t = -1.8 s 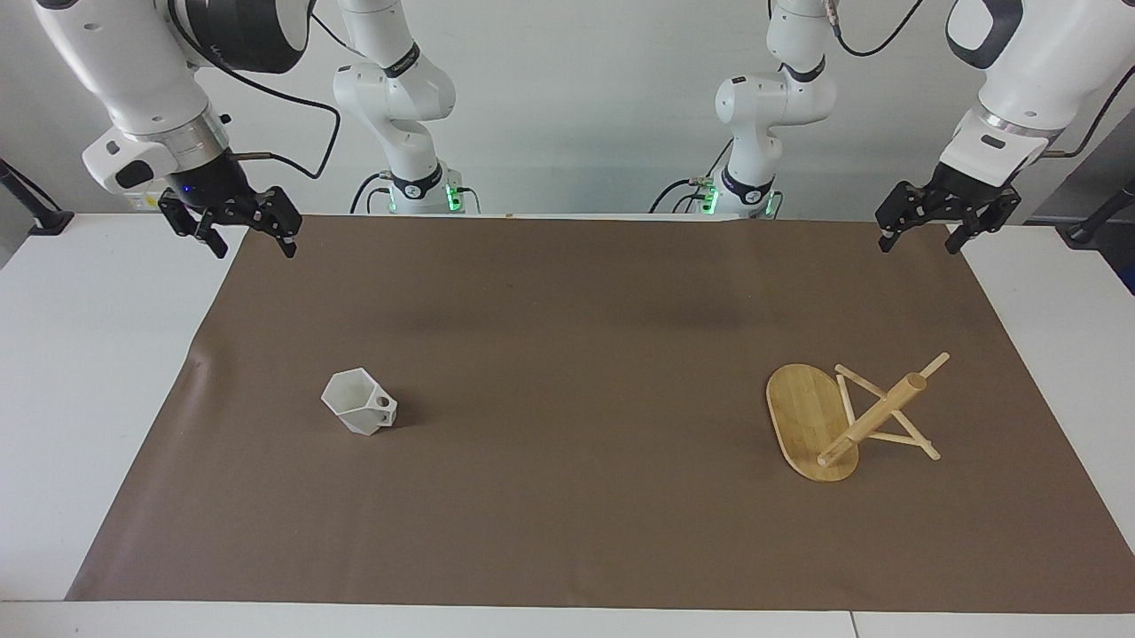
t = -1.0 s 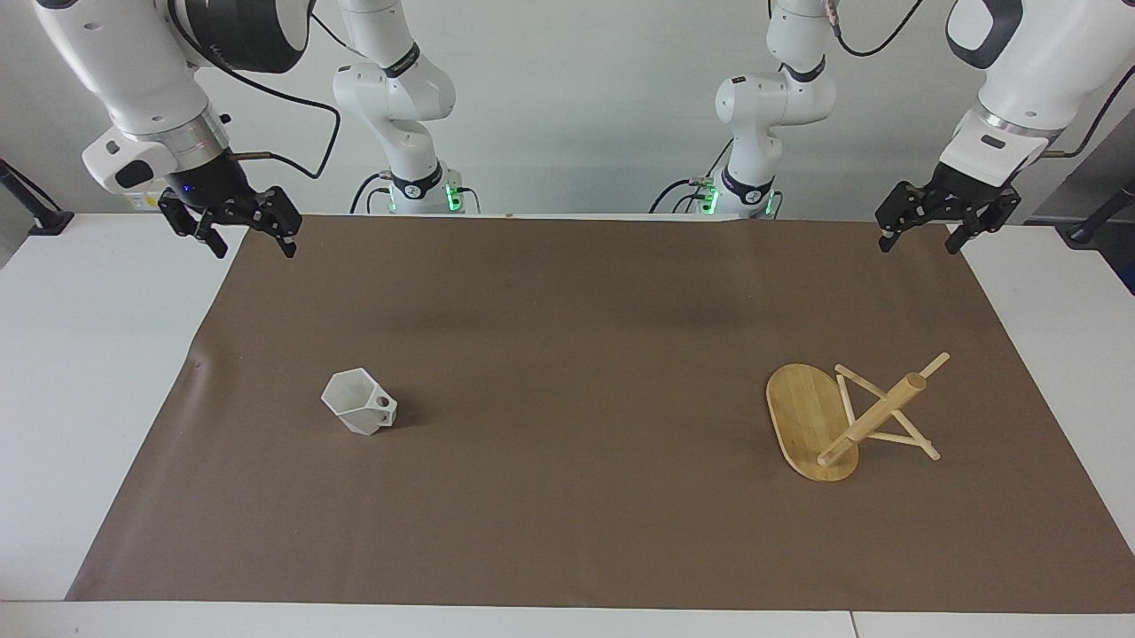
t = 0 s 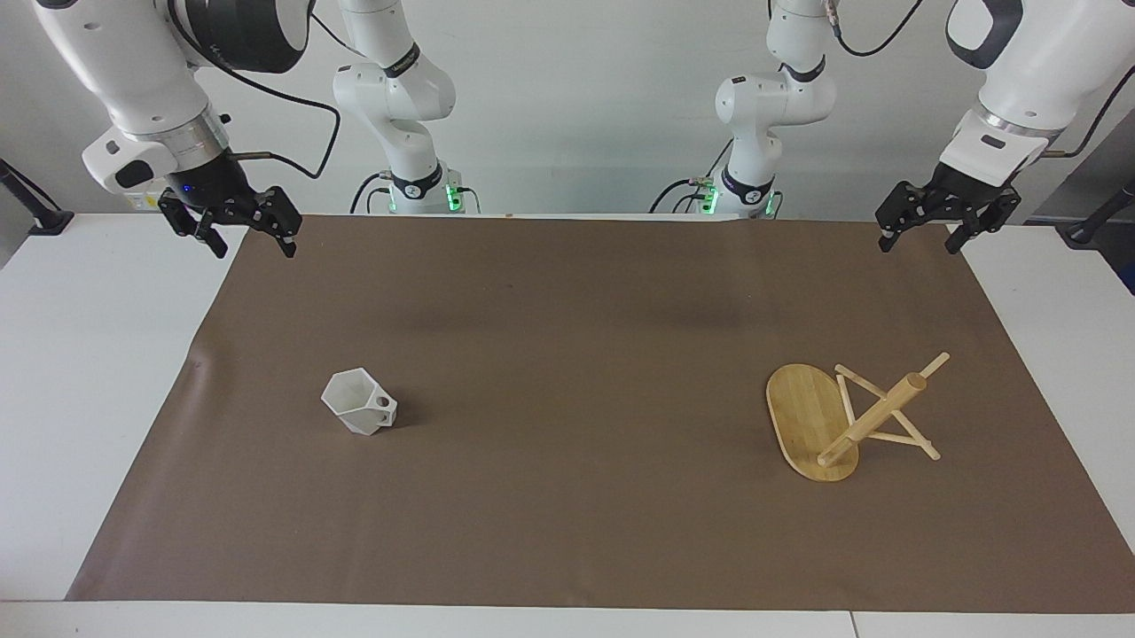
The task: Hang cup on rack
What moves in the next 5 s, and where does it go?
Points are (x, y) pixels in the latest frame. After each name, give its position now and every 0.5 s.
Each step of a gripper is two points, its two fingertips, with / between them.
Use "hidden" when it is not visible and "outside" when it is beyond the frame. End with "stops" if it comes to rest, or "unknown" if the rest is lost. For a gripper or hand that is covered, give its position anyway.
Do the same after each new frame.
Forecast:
robot's right gripper: (225, 253)/(289, 253) (225, 253)/(289, 253) (225, 253)/(289, 253) (225, 255)/(289, 254) (228, 275)/(291, 275) (247, 346)/(306, 346) (259, 385)/(316, 386) (274, 385)/(327, 390) (289, 390)/(339, 398) (294, 393)/(342, 402) (307, 396)/(344, 402)

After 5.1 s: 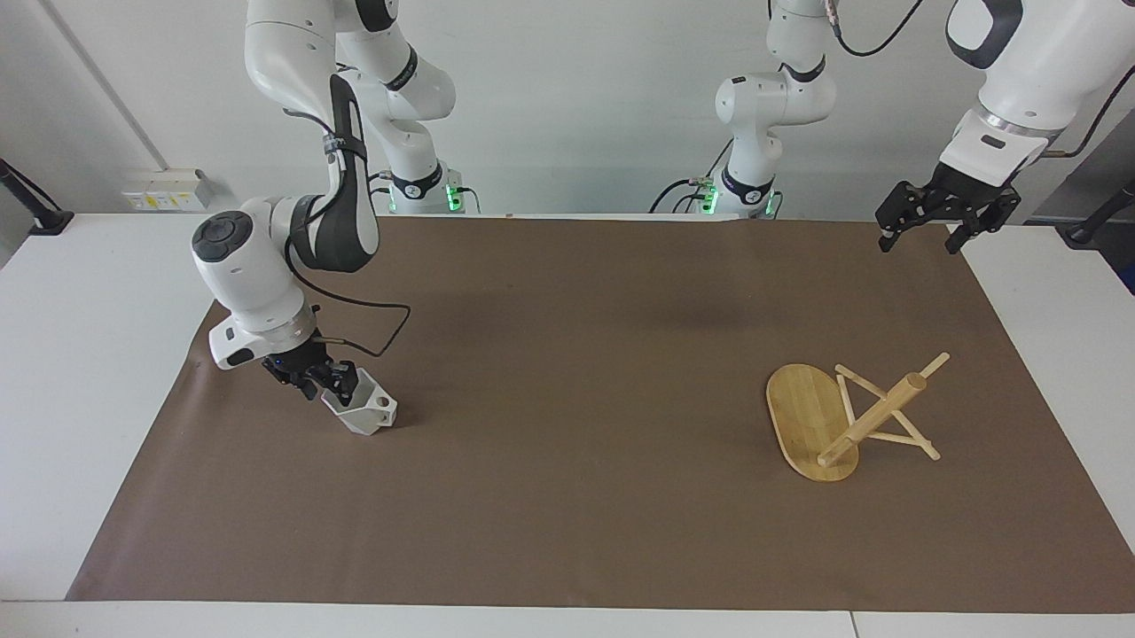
white faceted cup: (358, 401) (362, 402) (371, 401) (372, 402) (424, 387) (543, 354) (639, 312) (688, 282) (702, 260) (725, 239) (733, 234)
robot's left gripper: (889, 245)/(951, 246) (889, 245)/(951, 246) (888, 245)/(951, 246) (884, 245)/(947, 246) (884, 242)/(946, 241) (867, 227)/(916, 214) (825, 224)/(843, 195) (830, 237)/(823, 204) (822, 290)/(808, 250) (780, 290)/(771, 249) (776, 286)/(765, 242)
robot's right gripper: (315, 396)/(347, 402) (333, 397)/(356, 401) (341, 399)/(348, 400) (344, 399)/(346, 399) (396, 386)/(398, 387) (510, 358)/(512, 357) (631, 307)/(633, 306) (648, 290)/(650, 289) (663, 268)/(665, 267) (686, 248)/(688, 247) (695, 245)/(697, 243)

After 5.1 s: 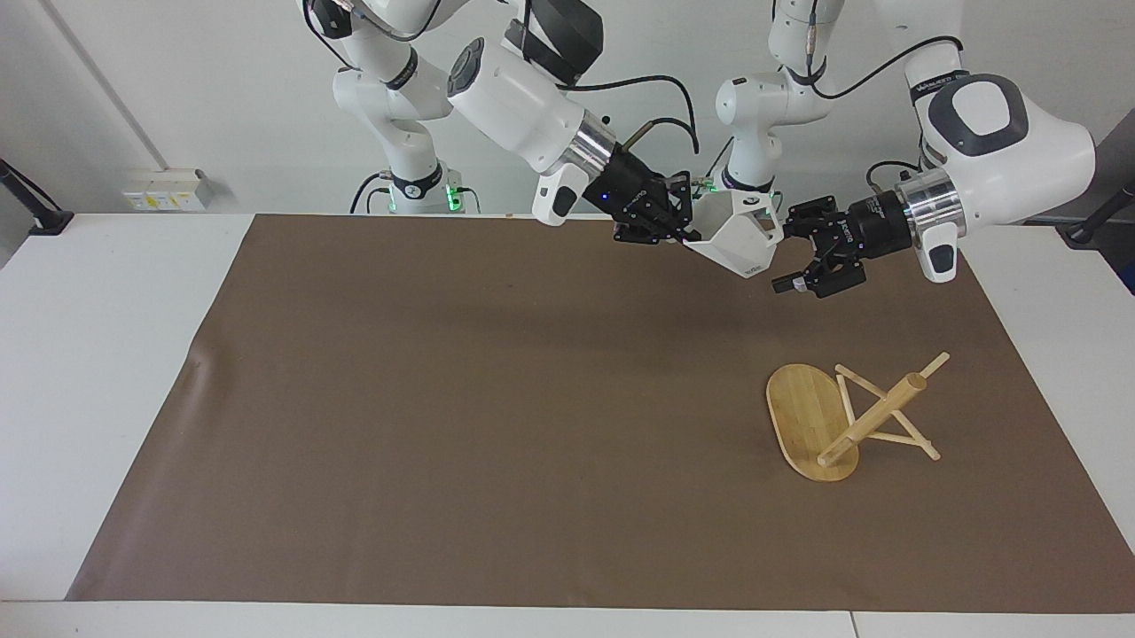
white faceted cup: (734, 234) (734, 234) (732, 237) (730, 239) (729, 239) (729, 246) (739, 265) (754, 317) (766, 340) (782, 356) (795, 366)
robot's left gripper: (777, 285)/(765, 241) (766, 282)/(754, 239) (761, 283)/(749, 240) (755, 277)/(747, 246) (753, 277)/(745, 246) (759, 283)/(751, 251) (774, 296)/(764, 261) (796, 330)/(774, 297) (805, 343)/(775, 314) (816, 352)/(784, 326) (829, 358)/(793, 335)
robot's right gripper: (695, 244)/(697, 243) (695, 244)/(697, 243) (695, 245)/(697, 243) (692, 248)/(695, 247) (682, 252)/(711, 233) (656, 264)/(706, 231) (576, 295)/(628, 273) (380, 303)/(440, 294) (267, 294)/(328, 295) (229, 290)/(288, 296) (223, 289)/(282, 295)

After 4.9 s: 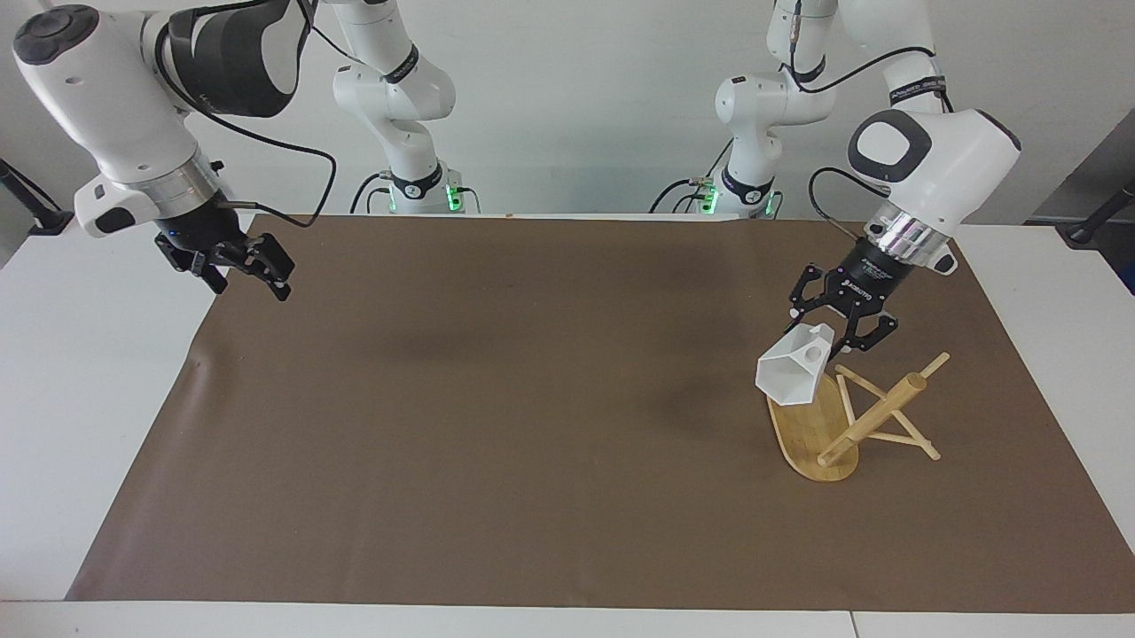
white faceted cup: (794, 365) (798, 372) (803, 381) (818, 386) (829, 391) (836, 396) (842, 404) stops
robot's left gripper: (827, 358)/(792, 333) (830, 363)/(794, 340) (835, 371)/(799, 349) (848, 374)/(810, 353) (851, 376)/(813, 358) (854, 378)/(817, 361) (877, 378)/(822, 355) (880, 360)/(826, 335) (903, 308)/(847, 280) (932, 289)/(882, 252) (938, 278)/(923, 240)

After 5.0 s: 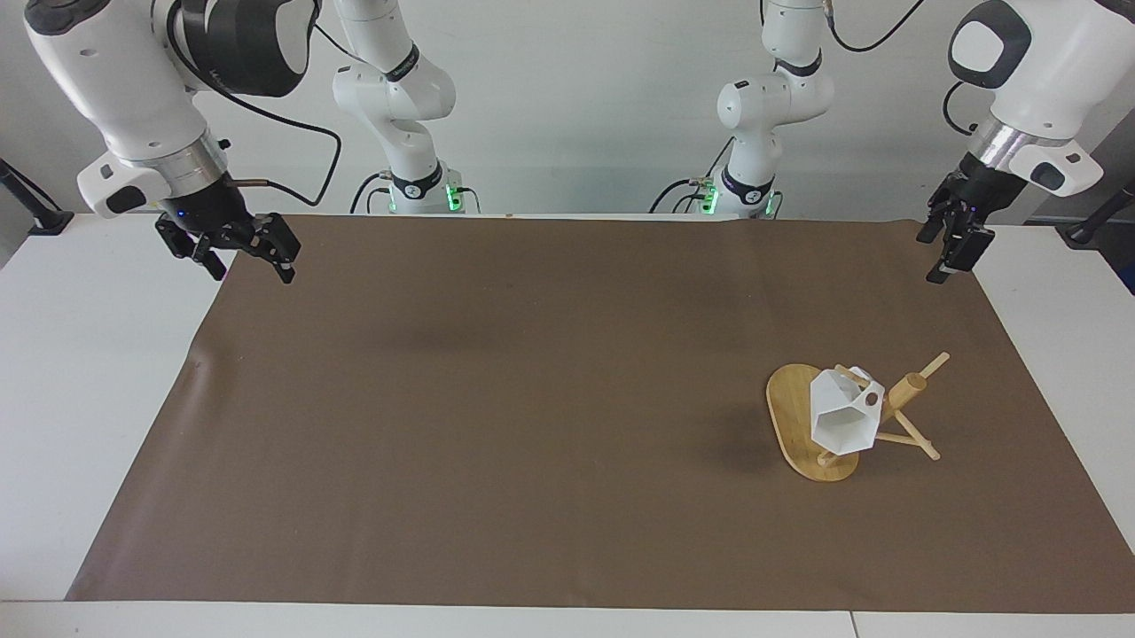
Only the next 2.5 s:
robot's left gripper: (938, 277)/(927, 240) (930, 259)/(961, 238) (882, 235)/(940, 225) (875, 228)/(935, 225) stops

